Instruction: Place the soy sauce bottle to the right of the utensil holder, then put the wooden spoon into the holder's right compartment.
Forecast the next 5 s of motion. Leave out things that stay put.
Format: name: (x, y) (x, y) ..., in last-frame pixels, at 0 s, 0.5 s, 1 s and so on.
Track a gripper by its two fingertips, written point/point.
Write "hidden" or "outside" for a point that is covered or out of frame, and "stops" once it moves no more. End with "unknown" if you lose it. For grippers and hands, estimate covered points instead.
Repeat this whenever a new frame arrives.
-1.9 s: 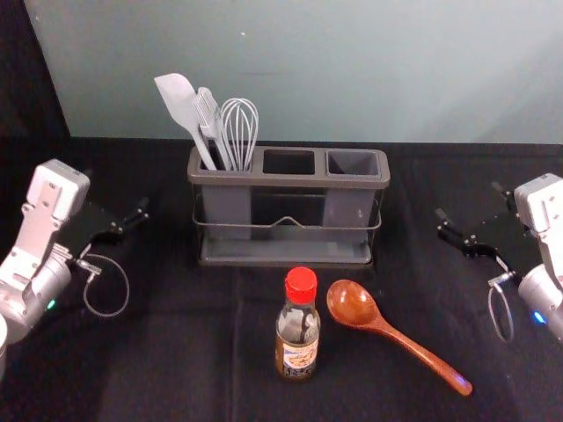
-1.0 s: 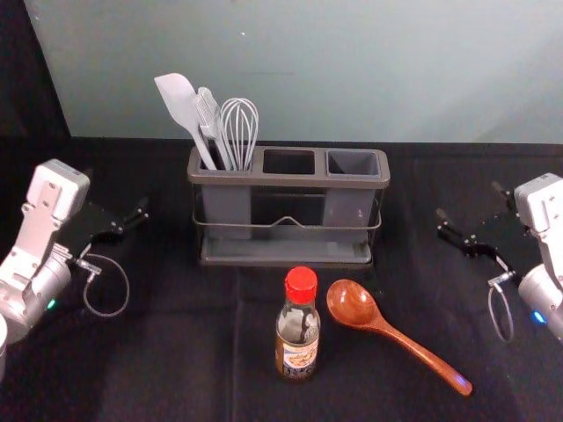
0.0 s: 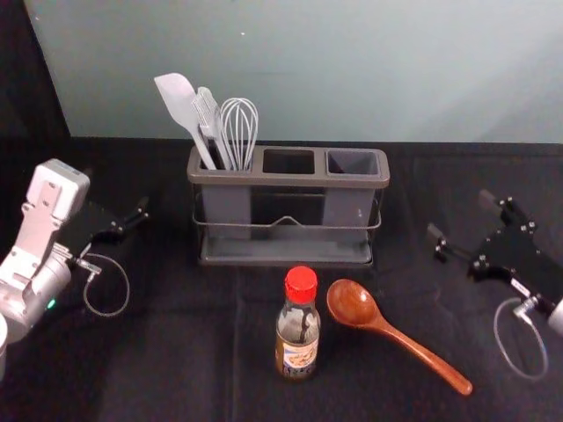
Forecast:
soy sauce bottle with red cap: (298, 327) (298, 327) (298, 327) (298, 327) (298, 327) (298, 327) (298, 326) (302, 322) (321, 300) (379, 280) (445, 261)
robot's right gripper: (430, 233)/(479, 199) (410, 289)/(446, 245) (354, 331)/(379, 277) (303, 328)/(327, 268) (277, 318)/(302, 261) (272, 316)/(299, 260) (275, 307)/(294, 268) (281, 298)/(291, 276) (291, 276)/(302, 254) (387, 244)/(399, 223) (444, 223)/(459, 206)

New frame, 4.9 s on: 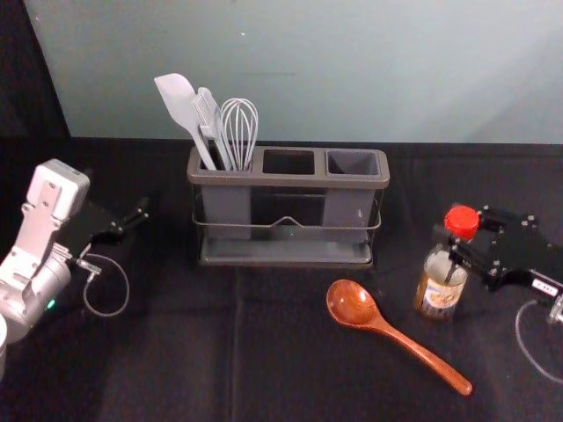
soy sauce bottle with red cap: (446, 266) (439, 240) (431, 215) (423, 211) (415, 207) stops
robot's right gripper: (437, 232)/(452, 215) (443, 192)/(459, 178) (426, 180)/(442, 168) (415, 180)/(430, 168) (409, 171)/(425, 160) (409, 171)/(424, 160) (404, 173)/(428, 156) (398, 179)/(437, 151) (400, 179)/(440, 151) (420, 182)/(463, 150) (397, 251)/(432, 205)

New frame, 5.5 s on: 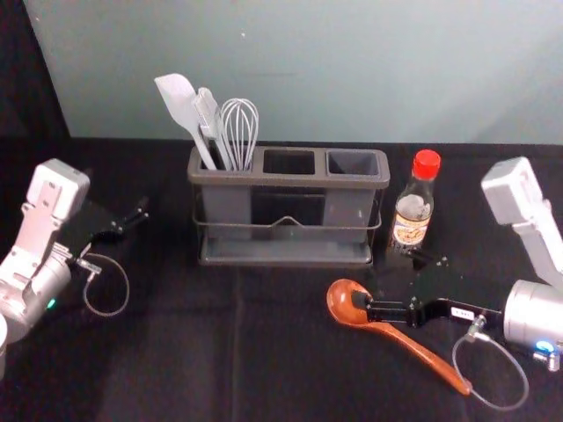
wooden spoon: (392, 332) (392, 332) (392, 332) (392, 332) (392, 332) (393, 331) (393, 331) (385, 299) (380, 254) (385, 156) (370, 94)
robot's right gripper: (355, 302)/(387, 261) (348, 318)/(379, 280) (342, 324)/(371, 284) (333, 324)/(362, 284) (330, 322)/(359, 283) (329, 322)/(359, 283) (331, 319)/(356, 286) (327, 310)/(352, 276) (315, 235)/(347, 199) (330, 116)/(372, 83) (321, 49)/(367, 18)

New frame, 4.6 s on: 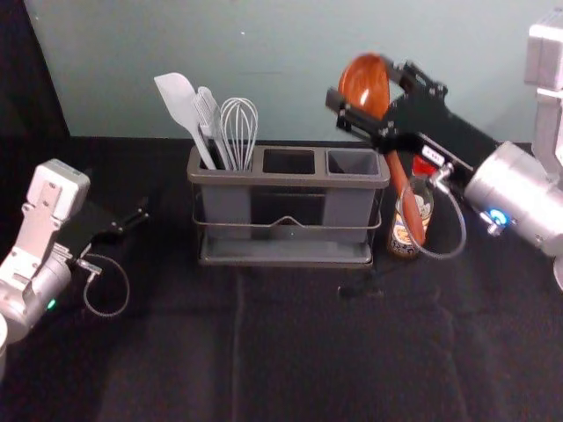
wooden spoon: (384, 138) (366, 84) (343, 56) (340, 52) (339, 60) (342, 83) (344, 97) (345, 112) (345, 116) (343, 137) (340, 164)
robot's right gripper: (331, 98)/(374, 66) (316, 41)/(362, 10) (295, 11)/outside (296, 9)/outside (296, 19)/outside (301, 40)/(345, 17) (304, 58)/(347, 35) (305, 70)/(347, 48) (304, 77)/(346, 54) (301, 79)/(351, 52) (302, 78)/(351, 51)

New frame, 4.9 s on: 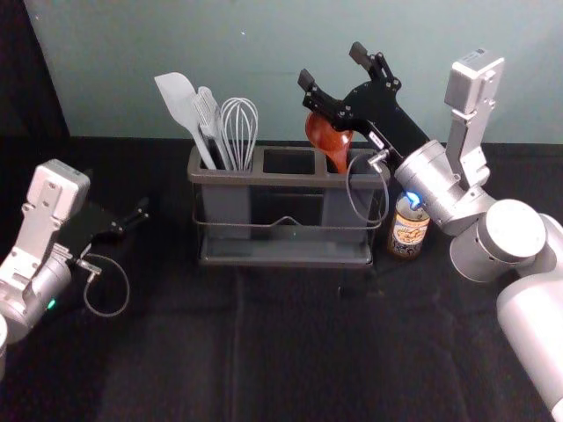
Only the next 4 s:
robot's right gripper: (301, 78)/(351, 51) (310, 75)/(361, 46) (341, 88)/(397, 62) (362, 138)/(420, 116) (375, 189)/(432, 171) (379, 214)/(437, 196) stops

